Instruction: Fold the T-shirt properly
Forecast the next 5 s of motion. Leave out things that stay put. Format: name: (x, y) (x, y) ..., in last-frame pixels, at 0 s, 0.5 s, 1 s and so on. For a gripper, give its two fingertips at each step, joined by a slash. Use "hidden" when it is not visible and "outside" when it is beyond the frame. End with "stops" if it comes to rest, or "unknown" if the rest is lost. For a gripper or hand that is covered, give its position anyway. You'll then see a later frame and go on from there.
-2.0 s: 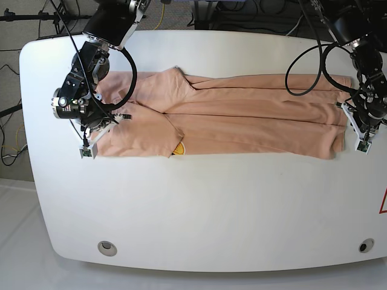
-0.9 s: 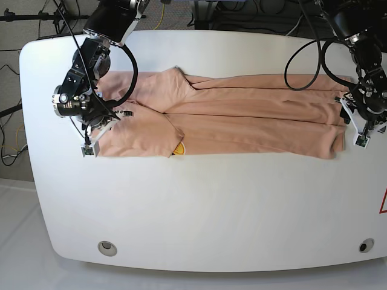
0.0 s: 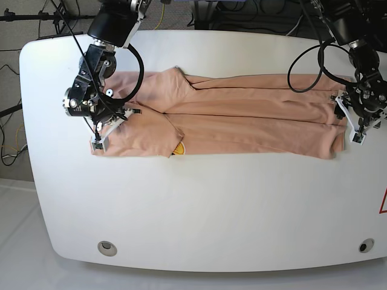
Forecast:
robot's left gripper: (359, 125)/(341, 119) (352, 126)/(335, 119) (355, 128)/(337, 122) (351, 129)/(333, 123) (354, 130)/(336, 125) (367, 132)/(341, 126) (356, 132)/(335, 129) (347, 130)/(328, 127) (342, 134)/(320, 134) (338, 134)/(318, 134) (330, 135)/(322, 135)

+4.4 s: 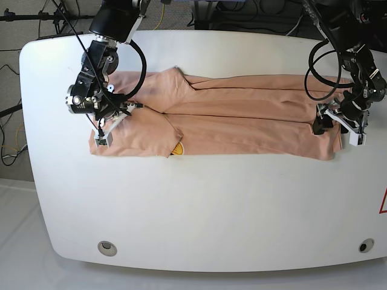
peach T-shirt: (218, 115) (218, 116) (218, 116) (218, 116) (219, 116) (210, 117) (199, 118) (195, 117) (189, 117) (186, 116) (185, 116)
robot's left gripper: (339, 134)/(318, 134) (331, 135)/(321, 135) (329, 134)/(326, 134) (331, 138)/(329, 138) (336, 137)/(335, 137) (307, 153)/(305, 153) (277, 157)/(275, 156) (268, 149)/(266, 148) (233, 148)/(231, 147) (221, 143)/(219, 141) (216, 139)/(214, 138)

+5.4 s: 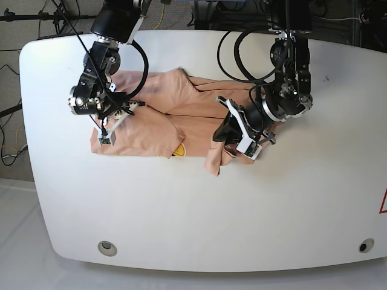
robot's left gripper: (223, 143)/(218, 140) (233, 149)/(212, 135) (223, 152)/(202, 136) (211, 142)/(198, 132) (219, 142)/(206, 132) (225, 122)/(216, 114) (235, 140)/(224, 131) (266, 147)/(254, 139) (276, 148)/(254, 135) (273, 145)/(252, 133) (271, 143)/(250, 132)

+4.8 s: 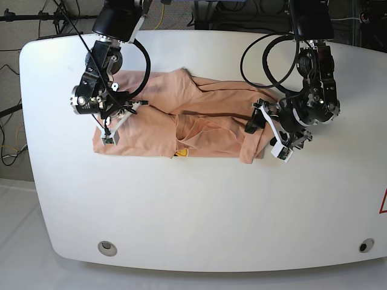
robot's left gripper: (272, 144)/(251, 133) (264, 146)/(243, 133) (263, 146)/(242, 133) (256, 139)/(250, 135) (255, 138)/(252, 136) (248, 133)/(245, 131) (232, 122)/(229, 119) (231, 121)/(228, 118) (225, 121)/(222, 118) (213, 112)/(211, 109) (214, 110)/(211, 107)

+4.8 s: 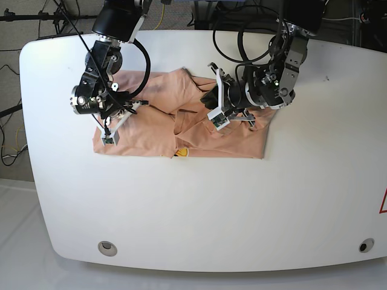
robot's left gripper: (209, 107)/(206, 104) (229, 130)/(217, 118) (235, 135)/(220, 120) (233, 131)/(219, 116) (233, 133)/(219, 118) (228, 120)/(225, 117) (227, 123)/(224, 119) (226, 125)/(223, 122) (226, 125)/(223, 121) (233, 130)/(223, 121) (235, 134)/(220, 122)

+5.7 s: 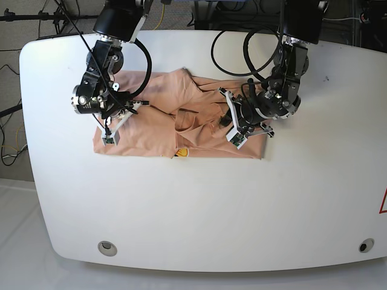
robot's left gripper: (228, 127)/(227, 126) (228, 127)/(226, 126) (226, 131)/(225, 130) (213, 124)/(211, 122) (195, 118)/(193, 117) (198, 127)/(188, 118) (199, 124)/(184, 109) (187, 114)/(173, 98) (178, 113)/(164, 96) (184, 125)/(169, 109) (220, 152)/(202, 139)

